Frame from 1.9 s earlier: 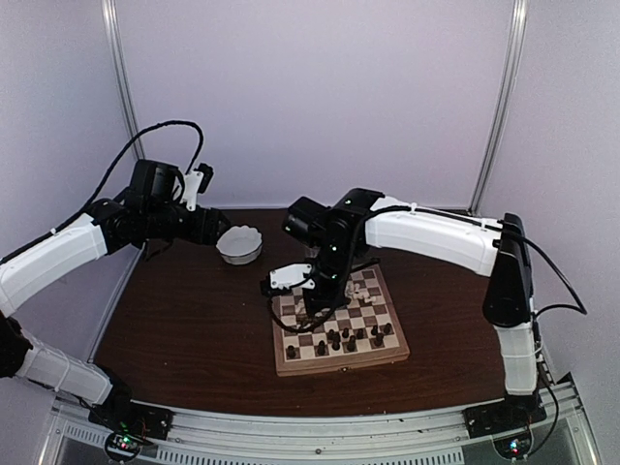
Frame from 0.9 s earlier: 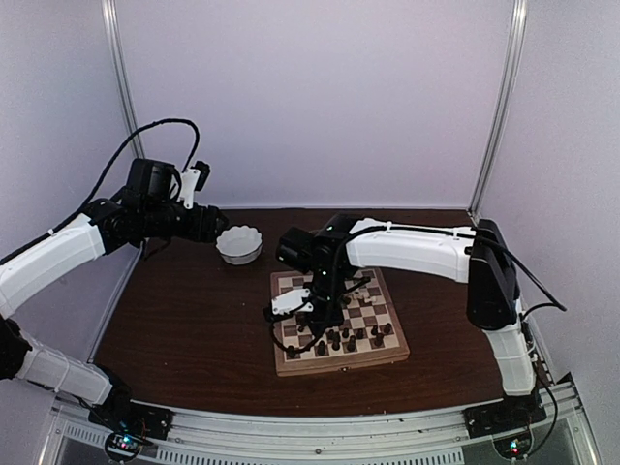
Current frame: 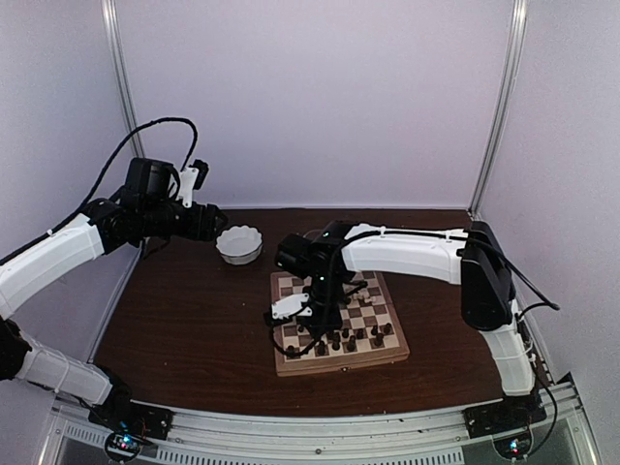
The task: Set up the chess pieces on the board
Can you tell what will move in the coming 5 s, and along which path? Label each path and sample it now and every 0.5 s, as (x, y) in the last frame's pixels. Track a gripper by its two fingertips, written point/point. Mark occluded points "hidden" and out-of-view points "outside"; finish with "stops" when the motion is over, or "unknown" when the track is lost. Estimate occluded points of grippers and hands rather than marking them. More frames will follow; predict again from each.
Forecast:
robot's left gripper: (202, 215)/(226, 220) (203, 216)/(227, 220) (212, 224)/(233, 227) (258, 257)/(274, 262) (285, 310)/(300, 319) (287, 320)/(302, 328) (288, 317)/(302, 325) (288, 316)/(303, 324) (288, 317)/(303, 326) (291, 319)/(304, 327) (296, 323)/(303, 328)
robot's right gripper: (317, 336)/(316, 334) (317, 338)/(316, 331) (317, 323)/(316, 314) (390, 276)/(393, 263) (421, 265)/(429, 253) (417, 266)/(424, 254) stops

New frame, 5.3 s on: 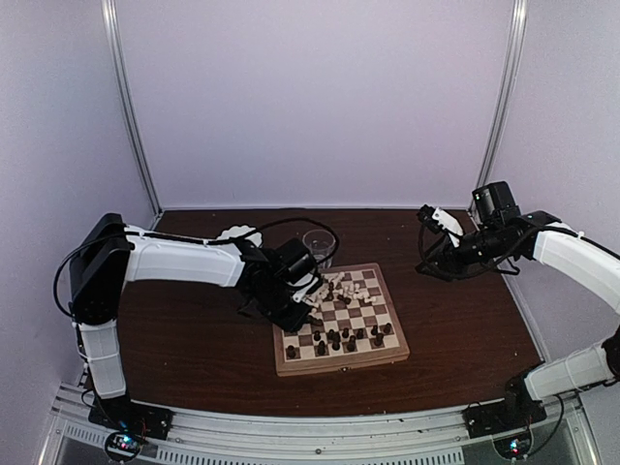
dark chess pawn: (299, 326) (300, 312) (332, 291) (356, 272) (359, 278) hidden hidden hidden hidden hidden hidden
robot's left gripper: (296, 325)/(299, 327) (298, 305)/(301, 307) (332, 285)/(334, 287) (352, 277)/(354, 278) (354, 285)/(356, 286) (354, 289)/(355, 289) (353, 290)/(355, 291) (354, 292)/(356, 292) (355, 294)/(356, 294) (355, 295)/(357, 294) (339, 282)/(348, 284)
robot's right gripper: (417, 269)/(424, 257) (417, 269)/(424, 257) (400, 266)/(400, 250) (389, 289)/(383, 265) (378, 294)/(370, 268) (372, 297)/(363, 271) (372, 301)/(362, 276) (371, 299)/(361, 274) (367, 299)/(358, 279) (364, 295)/(359, 283) (365, 290)/(363, 284)

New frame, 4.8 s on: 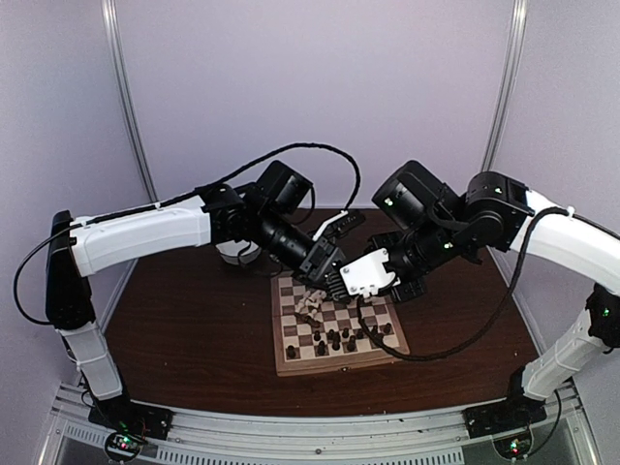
dark chess pawn: hidden (369, 264) (360, 261) (359, 260) (359, 260) (356, 259) (346, 259) (304, 312) (296, 333) (294, 339) (292, 341)
robot's left gripper: (355, 292)/(360, 291) (316, 263)/(326, 269) (335, 250)/(347, 257) (345, 251)/(356, 257) (350, 250)/(360, 256) (358, 257)/(361, 259) (350, 252)/(353, 254) (301, 304)/(304, 307) (295, 329)/(298, 332) (294, 335)/(296, 338) (292, 336)/(294, 339)
robot's right gripper: (362, 291)/(359, 285) (373, 268)/(373, 262) (362, 269)/(362, 266) (361, 267)/(361, 264) (362, 267)/(362, 264) (362, 267)/(362, 263) (393, 254)/(393, 241) (422, 273)/(426, 262) stops

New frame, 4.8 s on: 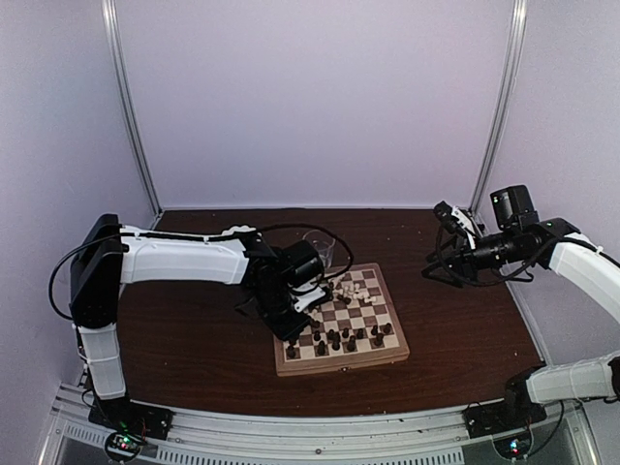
robot's left gripper: (292, 336)/(295, 339) (289, 336)/(295, 342) (290, 317)/(300, 327) (275, 250)/(287, 257) (268, 249)/(280, 255) (266, 241)/(278, 246) stops
robot's right gripper: (423, 273)/(427, 259) (423, 273)/(427, 259) (422, 273)/(426, 260) (390, 254)/(394, 244) (339, 268)/(343, 260) (333, 281)/(337, 273) (330, 283)/(335, 277) (330, 286)/(333, 281) (327, 289)/(329, 286) (327, 296)/(330, 291) (333, 290)/(336, 283)

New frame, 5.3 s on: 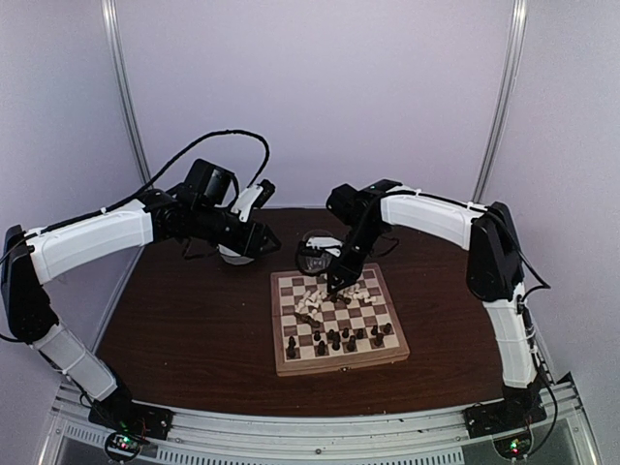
dark chess bishop: (333, 295) (333, 296) (333, 297) (332, 292) (350, 293) (369, 317) (382, 329) (384, 322) (379, 311) stops
robot's right gripper: (332, 292)/(335, 285) (333, 293)/(335, 286) (333, 295)/(335, 290) (333, 293)/(333, 291) (347, 274)/(347, 272) (377, 311)/(378, 308) (389, 333)/(389, 331) (385, 309)/(386, 307) (380, 308)/(383, 301) (386, 286)/(390, 278) (377, 308)/(380, 300)

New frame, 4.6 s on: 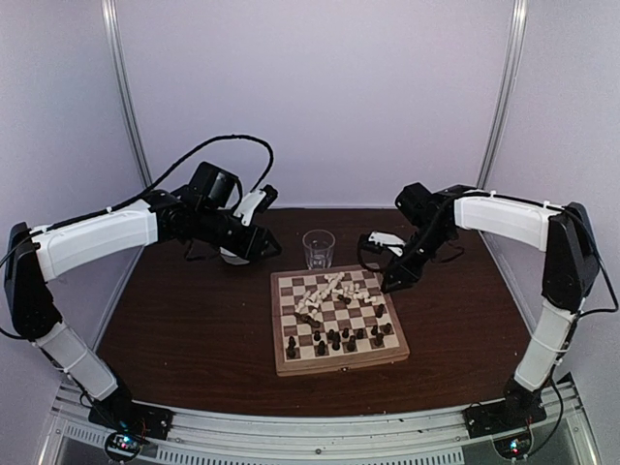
dark chess bishop: (380, 311) (380, 311) (380, 311) (380, 310) (380, 309) (380, 307) (373, 327) (368, 339) stops
robot's right gripper: (383, 292)/(387, 283) (377, 309)/(381, 300) (380, 307)/(383, 301) (380, 308)/(381, 304) (380, 306)/(381, 304) (381, 302)/(381, 300) (371, 330)/(371, 327) (369, 336)/(368, 334) (366, 339)/(366, 337) stops

